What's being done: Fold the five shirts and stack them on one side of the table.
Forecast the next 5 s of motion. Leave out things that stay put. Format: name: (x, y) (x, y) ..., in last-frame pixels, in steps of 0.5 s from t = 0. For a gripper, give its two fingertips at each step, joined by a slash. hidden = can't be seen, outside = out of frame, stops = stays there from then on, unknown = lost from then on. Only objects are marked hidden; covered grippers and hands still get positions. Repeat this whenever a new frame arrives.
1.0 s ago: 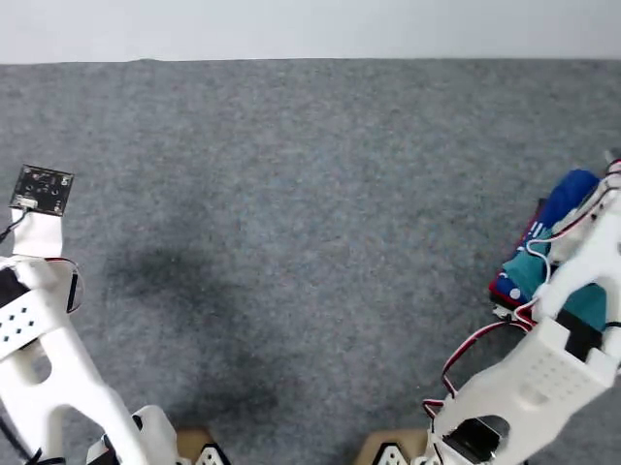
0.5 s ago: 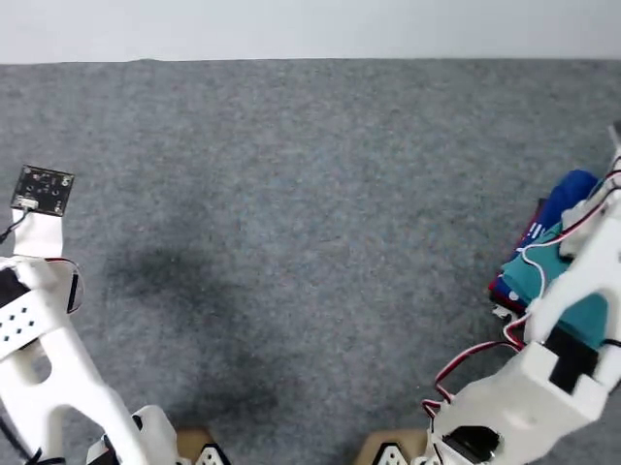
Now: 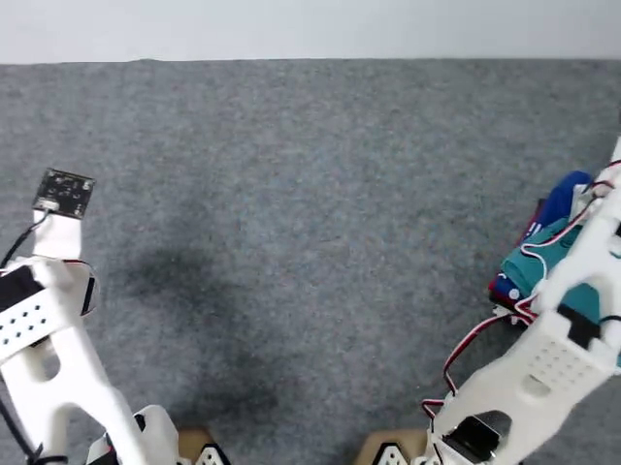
left gripper: (60, 283)/(72, 286) (59, 271)/(72, 275) (92, 279)/(104, 283) (146, 300)/(158, 304) (175, 326)/(185, 329) (179, 325)/(189, 328) stops
right gripper: (574, 229)/(595, 242) (573, 215)/(605, 233) (552, 221)/(590, 241) (518, 241)/(557, 260) (478, 305)/(505, 317) (460, 324)/(475, 326) (457, 328)/(469, 330) stops

